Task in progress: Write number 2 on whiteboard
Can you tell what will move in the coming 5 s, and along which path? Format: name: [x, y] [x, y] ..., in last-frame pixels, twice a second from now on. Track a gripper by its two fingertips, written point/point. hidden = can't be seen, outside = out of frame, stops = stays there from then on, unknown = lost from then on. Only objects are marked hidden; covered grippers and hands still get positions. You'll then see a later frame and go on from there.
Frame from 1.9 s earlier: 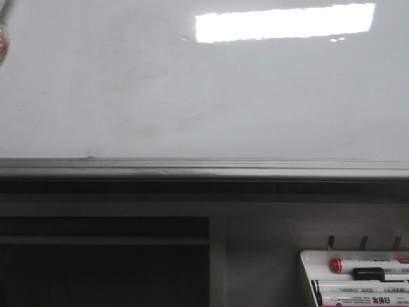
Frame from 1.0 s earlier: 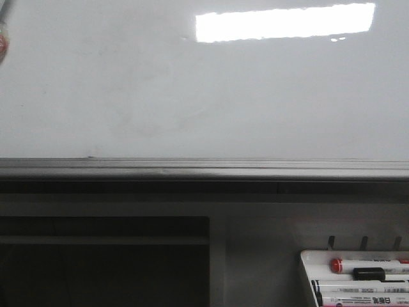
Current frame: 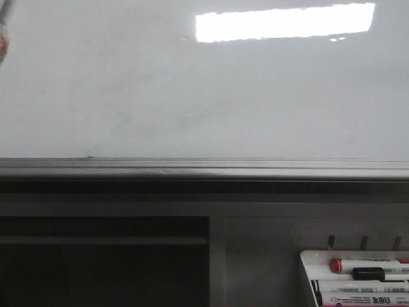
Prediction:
black whiteboard marker with taped red piece: [1, 27] [1, 27] [1, 27] [1, 27] [1, 27] [2, 26] hidden hidden [118, 24] [127, 19] [139, 13]
left gripper: outside outside outside outside outside outside outside outside [83, 72]/[91, 37] [93, 68]/[101, 32] [105, 62]/[113, 27]

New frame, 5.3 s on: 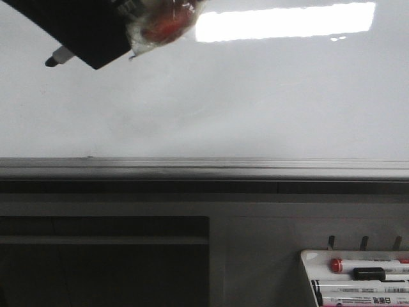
black whiteboard marker with taped red piece: [146, 10] [220, 8] [293, 6] [367, 4] [255, 16] [218, 37] [224, 52] [233, 52] hidden hidden hidden
left gripper: [112, 58]/[120, 23] outside outside outside outside outside outside outside outside outside [193, 24]/[210, 3]
right gripper: outside outside outside outside [223, 9]/[243, 14] [224, 24]/[243, 29] [230, 41]/[249, 46] [242, 40]/[262, 46] outside outside outside

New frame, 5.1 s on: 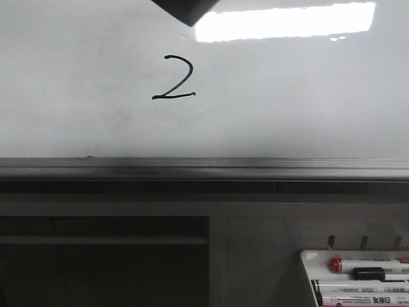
left gripper: [193, 24]/[210, 3] [190, 18]/[204, 2] [185, 20]/[201, 2] [87, 14]/[99, 1] outside outside outside outside outside outside outside

